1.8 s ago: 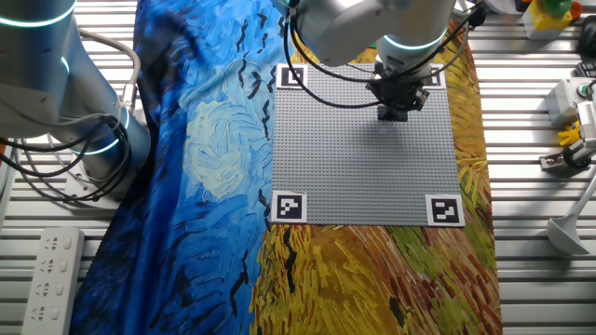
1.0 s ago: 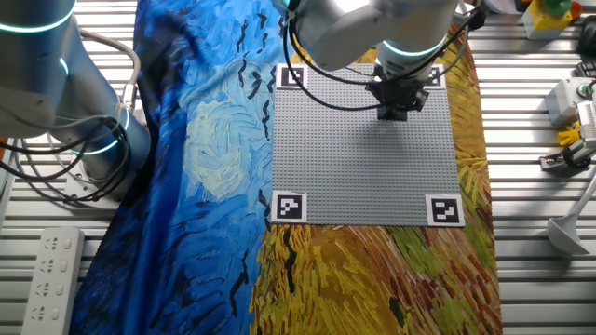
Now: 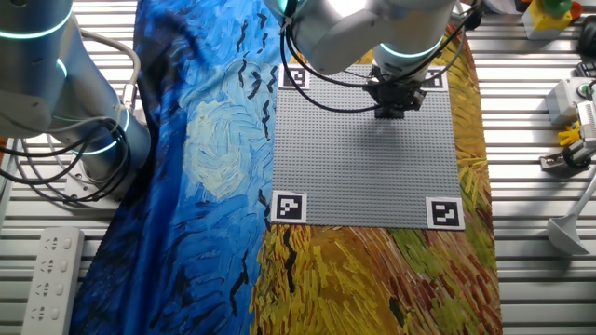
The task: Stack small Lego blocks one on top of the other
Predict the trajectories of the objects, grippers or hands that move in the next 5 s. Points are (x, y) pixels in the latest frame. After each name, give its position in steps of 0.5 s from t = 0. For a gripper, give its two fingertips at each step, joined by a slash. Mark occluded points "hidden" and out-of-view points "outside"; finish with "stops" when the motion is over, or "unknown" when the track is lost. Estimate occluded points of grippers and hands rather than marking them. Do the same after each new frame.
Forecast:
gripper: (388, 110)/(392, 112) (390, 111)/(390, 111) (390, 111)/(390, 111) (390, 110)/(390, 110) (388, 110)/(388, 110) (388, 109)/(388, 109) (390, 110)/(390, 110) (387, 105)/(396, 108) (386, 98)/(394, 102) stops

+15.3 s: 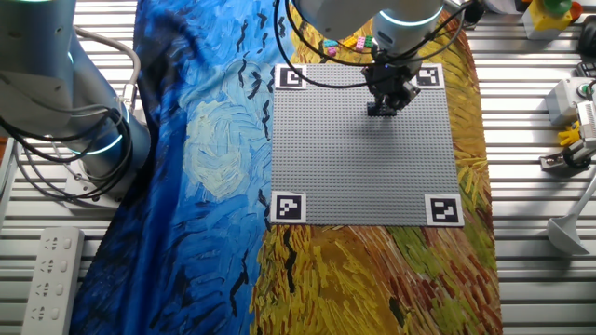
gripper: (381, 106)/(388, 110) (381, 105)/(388, 110) (381, 105)/(388, 110) (379, 105)/(385, 110) (376, 105)/(383, 111) (376, 106)/(382, 111) (376, 107)/(383, 111) (374, 106)/(381, 111) (368, 104)/(375, 109) (369, 105)/(376, 110) (368, 100)/(374, 105)

